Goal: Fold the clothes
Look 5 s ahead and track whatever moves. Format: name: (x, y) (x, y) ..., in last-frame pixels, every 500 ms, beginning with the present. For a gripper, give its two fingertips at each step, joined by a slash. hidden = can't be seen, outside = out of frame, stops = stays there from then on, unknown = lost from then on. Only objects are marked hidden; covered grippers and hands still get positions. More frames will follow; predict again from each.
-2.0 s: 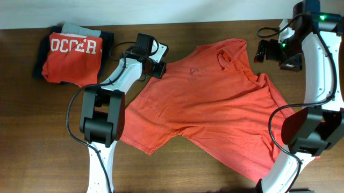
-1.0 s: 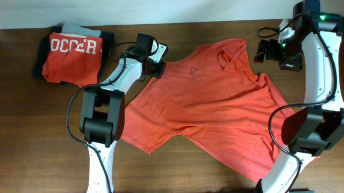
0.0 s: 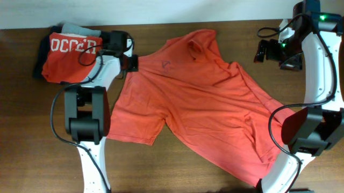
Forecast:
robot's left gripper: (129, 65)/(129, 65) (118, 67)/(127, 66) (114, 58)/(130, 56) (113, 58)/(137, 56) stops
robot's right gripper: (254, 61)/(279, 67) (254, 61)/(279, 67) (254, 60)/(279, 66) (265, 70)/(292, 76) (293, 104)/(293, 104) (284, 115)/(284, 115) (288, 104)/(289, 104) (297, 88)/(297, 88) (305, 81)/(305, 82) (308, 70)/(308, 70) (273, 74)/(273, 74)

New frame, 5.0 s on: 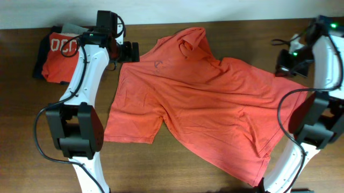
robot's right gripper: (273, 74)/(273, 74) (245, 60)/(245, 60) (232, 70)/(232, 70) (246, 63)/(246, 63) (263, 53)/(263, 53) (272, 34)/(273, 34) (228, 32)/(228, 32) (200, 47)/(200, 47) (192, 42)/(196, 43) stops

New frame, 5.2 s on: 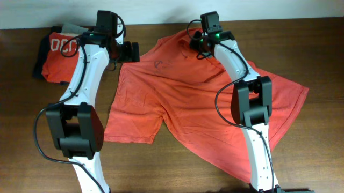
robot's right gripper: (191, 44)/(196, 48) (188, 46)/(193, 49) (192, 46)/(192, 46) (198, 37)/(199, 37) (221, 25)/(221, 25) (243, 11)/(244, 11) (246, 12)/(267, 17) (252, 32)/(252, 32) (227, 45)/(227, 45) (234, 49)/(234, 49) (245, 42)/(252, 43)

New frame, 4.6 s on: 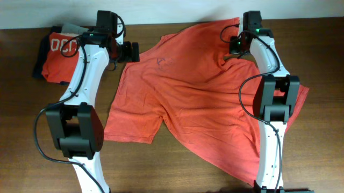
robot's left gripper: (113, 58)/(137, 56) (113, 58)/(137, 56) (113, 58)/(137, 56) (113, 58)/(137, 56) (113, 58)/(137, 56) (113, 58)/(137, 56) (113, 58)/(137, 56) (113, 58)/(137, 56) (113, 58)/(137, 56) (113, 58)/(137, 56) (135, 53)/(140, 52)
robot's right gripper: (236, 48)/(236, 48) (246, 40)/(256, 41) (272, 37)/(272, 37) (260, 42)/(260, 42) (273, 106)/(274, 106) (248, 150)/(248, 150) (238, 158)/(238, 158) (239, 160)/(239, 160) (241, 168)/(241, 168) (244, 110)/(250, 113) (275, 95)/(298, 112)

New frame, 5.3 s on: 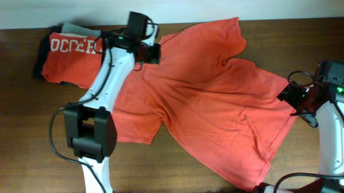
robot's left gripper: (155, 56)/(156, 56) (144, 88)/(144, 88) (141, 106)/(141, 106) (152, 105)/(152, 105) (151, 114)/(151, 114) (150, 117)/(150, 117) (146, 124)/(146, 124) (132, 138)/(132, 138) (126, 116)/(127, 116) (137, 42)/(137, 42) (161, 33)/(161, 33)

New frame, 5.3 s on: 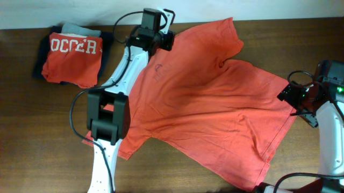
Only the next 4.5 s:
robot's left gripper: (169, 36)/(169, 36) (166, 41)/(166, 41) (165, 46)/(165, 46) (163, 43)/(163, 43) (162, 43)/(162, 43) (163, 45)/(163, 45) (164, 43)/(164, 43) (164, 45)/(164, 45) (158, 45)/(158, 45) (141, 43)/(143, 43)

